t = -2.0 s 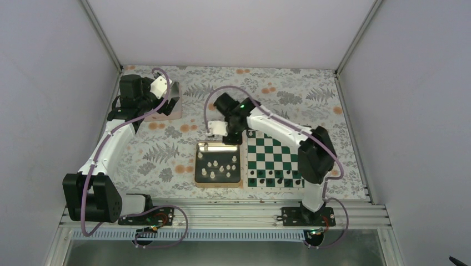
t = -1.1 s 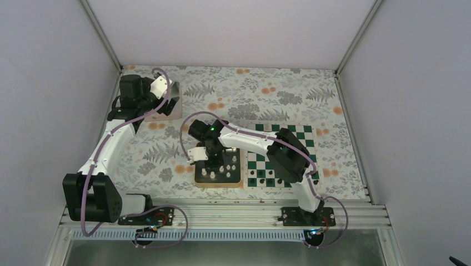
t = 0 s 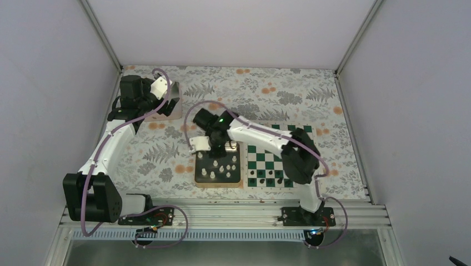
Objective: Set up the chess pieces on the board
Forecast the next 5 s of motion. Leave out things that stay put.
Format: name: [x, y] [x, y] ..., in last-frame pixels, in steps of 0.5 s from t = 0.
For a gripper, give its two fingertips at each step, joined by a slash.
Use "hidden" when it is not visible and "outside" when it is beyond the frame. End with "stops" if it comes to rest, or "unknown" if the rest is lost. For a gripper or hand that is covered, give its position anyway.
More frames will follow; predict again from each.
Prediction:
robot's right gripper: [211, 154]/[211, 153] [271, 112]/[272, 111] [287, 130]/[287, 129] [285, 134]/[286, 133] [284, 135]/[287, 131] [270, 117]/[273, 112] [219, 152]/[218, 146] [207, 168]/[206, 161] [213, 163]/[212, 156] [216, 163]/[215, 156] [216, 162]/[215, 159]

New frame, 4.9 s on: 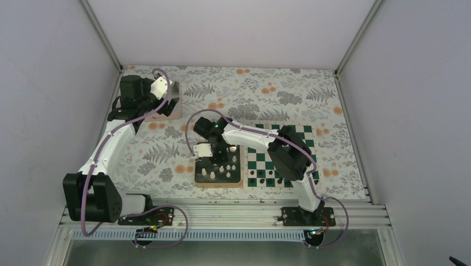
robot's right gripper: [216, 163]/[215, 159] [219, 155]/[219, 153] [270, 109]/[271, 107] [291, 120]/[292, 118] [287, 124]/[288, 123] [284, 128]/[285, 126] [283, 128]/[285, 126] [277, 126]/[278, 124] [268, 115]/[269, 113] [253, 121]/[253, 119] [252, 127]/[252, 124]

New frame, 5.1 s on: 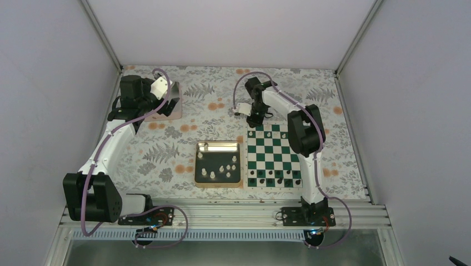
white chess piece: [234, 159] [234, 159] [234, 159] [234, 159] [234, 159] [234, 159] [234, 159] [233, 159] [223, 162] hidden hidden
robot's right gripper: [252, 127]/[252, 125] [252, 129]/[253, 124] [240, 117]/[242, 111] [228, 152]/[228, 146] [234, 156]/[234, 150] [234, 158]/[235, 151] [233, 160]/[234, 154] [233, 161]/[233, 154] [230, 160]/[231, 153] [226, 163]/[226, 156] [223, 169]/[223, 162]

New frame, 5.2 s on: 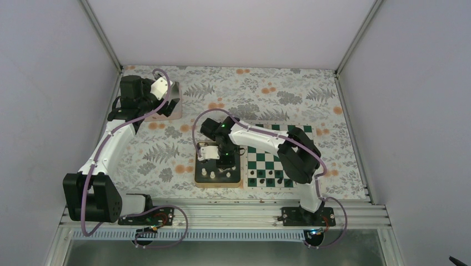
white chess piece: [222, 169] [222, 169] [222, 169] [222, 168] hidden hidden hidden hidden hidden hidden [300, 127]
robot's right gripper: [223, 170]/[223, 163] [223, 170]/[222, 164] [222, 168]/[222, 166] [222, 167]/[222, 166] [257, 116]/[257, 115] [301, 120]/[302, 119] [302, 127]/[304, 126] [302, 125]/[303, 124] [301, 129]/[303, 128] [300, 130]/[304, 126] [264, 120]/[267, 113]

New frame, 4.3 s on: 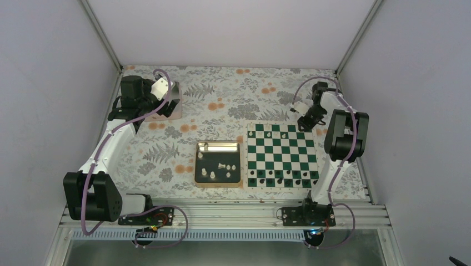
robot's right gripper: [300, 130]/[304, 127] [291, 120]/[295, 114] [232, 147]/[232, 140] [231, 167]/[231, 160] [227, 169]/[227, 162] [227, 168]/[227, 164] [227, 168]/[227, 164] [228, 168]/[228, 166] [231, 154]/[231, 152] [296, 112]/[297, 111] [309, 131]/[310, 130]

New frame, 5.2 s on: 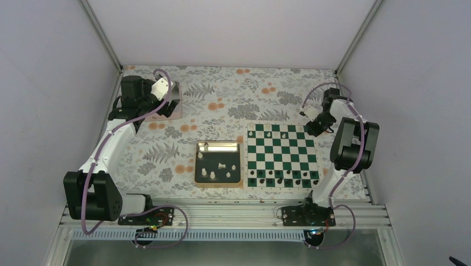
robot's right gripper: [310, 133]/[310, 133] [310, 135]/[312, 134] [309, 130]/[314, 126] [247, 141]/[248, 133] [236, 165]/[236, 158] [232, 169]/[232, 162] [232, 169]/[232, 165] [233, 167]/[233, 166] [236, 142]/[236, 140] [290, 121]/[291, 120] [294, 136]/[295, 135]

